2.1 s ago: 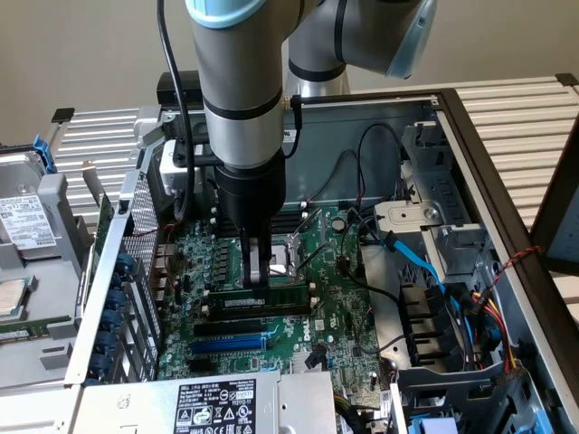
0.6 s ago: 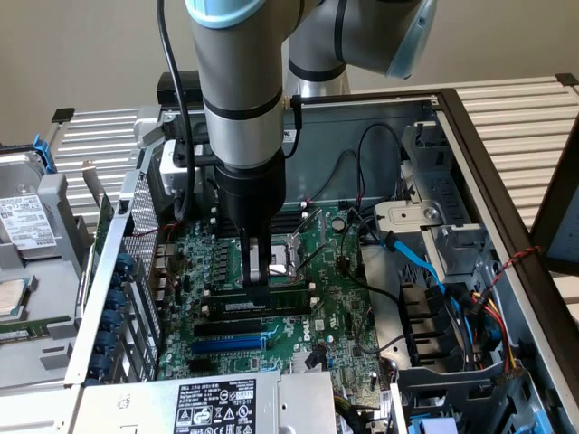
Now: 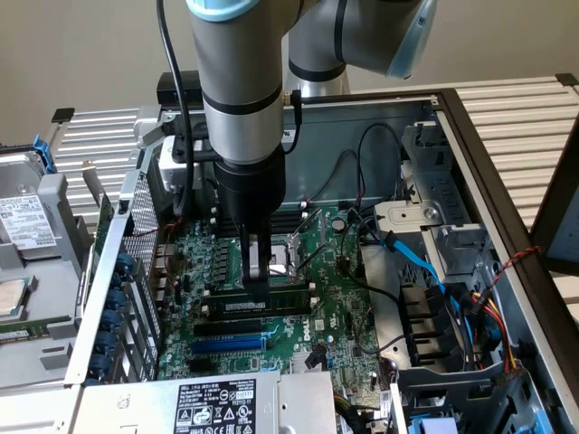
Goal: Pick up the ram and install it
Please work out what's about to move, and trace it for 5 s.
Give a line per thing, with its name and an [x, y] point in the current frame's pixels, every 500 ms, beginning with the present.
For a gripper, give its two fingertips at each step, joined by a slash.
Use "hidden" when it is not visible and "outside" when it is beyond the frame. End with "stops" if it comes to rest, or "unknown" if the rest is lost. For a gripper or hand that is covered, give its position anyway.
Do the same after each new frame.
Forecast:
black robot gripper: [261, 302]/[260, 285] [261, 301]/[260, 284] [261, 299]/[260, 284] [261, 297]/[260, 286] [261, 295]/[260, 287] [261, 293]/[260, 288] stops

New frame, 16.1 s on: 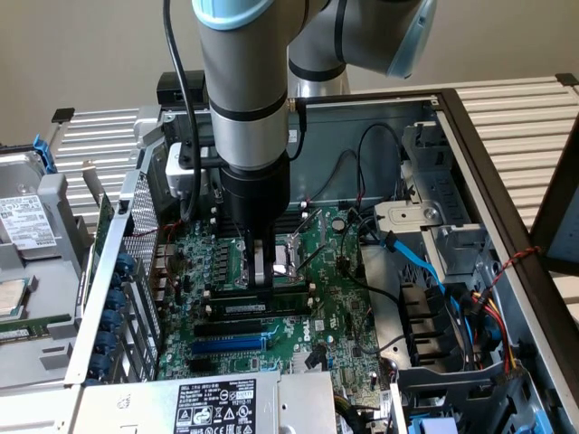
black robot gripper: [265, 301]/[264, 298] [265, 301]/[264, 298] [265, 301]/[264, 298] [265, 301]/[264, 298] [265, 298]/[264, 295] [264, 293]/[264, 290] [264, 288]/[264, 285] stops

